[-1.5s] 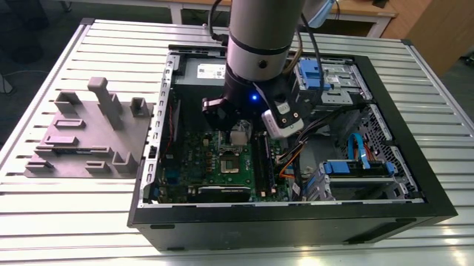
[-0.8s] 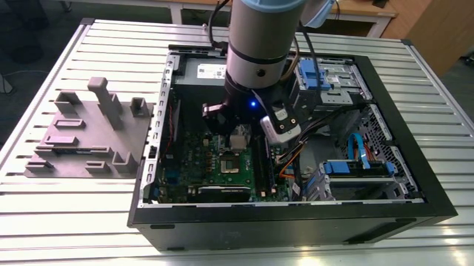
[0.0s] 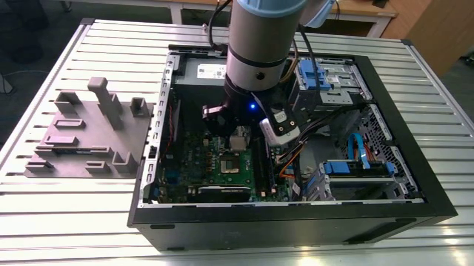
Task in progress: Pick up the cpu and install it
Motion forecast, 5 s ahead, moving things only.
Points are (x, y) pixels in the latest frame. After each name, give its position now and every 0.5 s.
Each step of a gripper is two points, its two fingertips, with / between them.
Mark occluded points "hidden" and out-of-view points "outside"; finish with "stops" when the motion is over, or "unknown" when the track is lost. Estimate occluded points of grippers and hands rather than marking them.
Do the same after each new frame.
silver square CPU: (238, 143) (237, 147) (236, 150) (235, 153) (234, 156) (233, 158) (232, 161) stops
gripper: (250, 147)/(231, 147) (249, 149)/(230, 149) (248, 154)/(230, 155) (248, 157)/(229, 157) (246, 159)/(228, 159) (245, 162)/(227, 162) (244, 164)/(226, 164) stops

